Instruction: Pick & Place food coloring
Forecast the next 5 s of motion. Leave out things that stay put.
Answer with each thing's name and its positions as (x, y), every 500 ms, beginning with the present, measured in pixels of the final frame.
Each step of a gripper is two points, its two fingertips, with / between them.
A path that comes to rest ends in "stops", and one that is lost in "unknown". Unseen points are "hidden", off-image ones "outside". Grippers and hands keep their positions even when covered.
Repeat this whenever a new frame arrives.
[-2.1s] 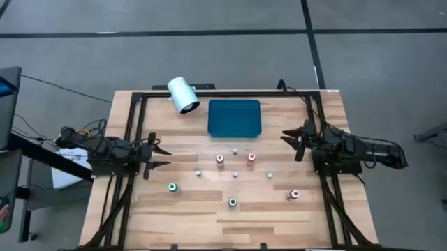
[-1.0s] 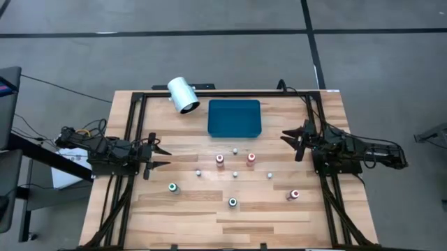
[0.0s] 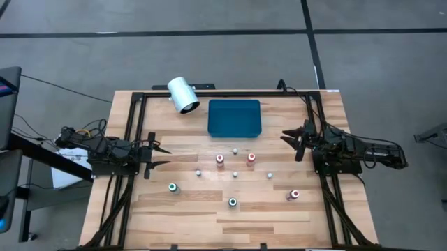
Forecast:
robot's right gripper: (281, 137)/(282, 133) (281, 137)/(282, 133) (281, 135)/(282, 131) (282, 133)/(283, 130) (277, 141)/(278, 136) (259, 145)/(260, 138) (256, 159)/(256, 148) (252, 162)/(252, 152) (250, 163)/(250, 154) stops

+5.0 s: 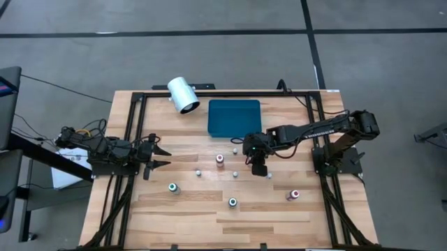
red food coloring bottle: (251, 160) hidden hidden hidden hidden hidden hidden hidden hidden hidden (254, 107)
robot's right gripper: (249, 162)/(249, 157) (248, 160)/(248, 155) (245, 138)/(245, 133) (251, 115)/(252, 110) (248, 109)/(249, 104) (247, 105)/(248, 100) (249, 107)/(250, 103) (250, 106)/(252, 102) (250, 107)/(252, 102) (251, 106)/(254, 100) (254, 96)/(257, 90)

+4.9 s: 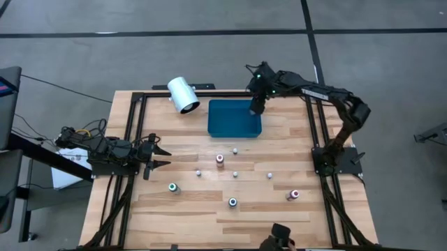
robot's left gripper: (172, 155)/(171, 162) (172, 155)/(171, 162) (172, 155)/(171, 162) (172, 152)/(171, 160) (172, 150)/(171, 157) (179, 149)/(178, 157) (201, 150)/(201, 158) (222, 154)/(222, 161) (219, 154)/(220, 161) (217, 155)/(217, 162) (216, 156)/(217, 163)
robot's right gripper: (253, 99)/(255, 93) (263, 98)/(266, 91) (275, 107)/(278, 100) (276, 126)/(278, 119) (286, 134)/(288, 128) (291, 136)/(292, 130) stops

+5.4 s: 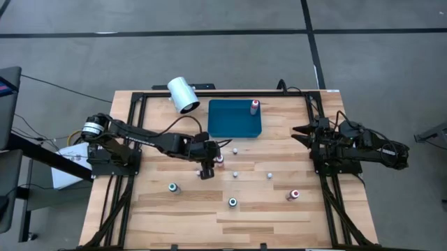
pink food coloring bottle: (220, 161) (220, 161) (220, 161) (221, 161) (222, 161) (223, 161) (225, 158) (226, 155) (232, 128) (234, 120) (241, 110)
robot's left gripper: (216, 154)/(217, 160) (215, 152)/(217, 158) (215, 153)/(218, 160) (218, 152)/(221, 161) (221, 156)/(224, 164) (224, 154)/(227, 162) (225, 156)/(227, 160) (229, 149)/(230, 153) (232, 122)/(235, 127) (236, 113)/(239, 118) (249, 104)/(252, 108)

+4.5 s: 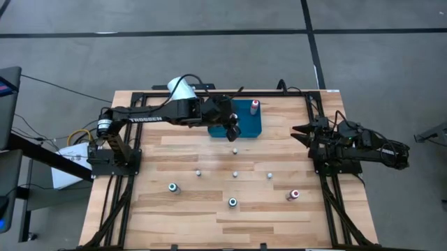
pink food coloring bottle: (234, 120) (241, 110) (247, 102) (246, 102) (245, 107) stops
robot's left gripper: (236, 113)/(239, 118) (249, 104)/(252, 108) (251, 96)/(254, 99) (248, 96)/(250, 100) (247, 101)/(250, 105) (248, 103)/(250, 106) (247, 100)/(250, 104) (247, 100)/(250, 104) (249, 97)/(252, 102) (247, 93)/(250, 98) (234, 105)/(237, 110)

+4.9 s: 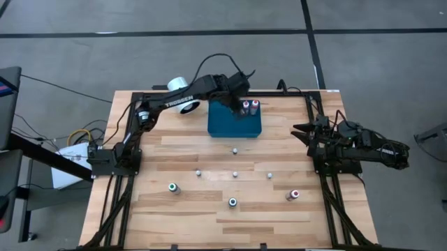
robot's left gripper: (236, 102)/(239, 107) (227, 121)/(229, 127) (214, 128)/(217, 134) (186, 131)/(190, 136) (166, 144)/(171, 149) (164, 157)/(167, 162) (162, 181)/(165, 187) (162, 187)/(165, 192) (164, 189)/(167, 194) (167, 186)/(170, 191) (166, 183)/(171, 190)

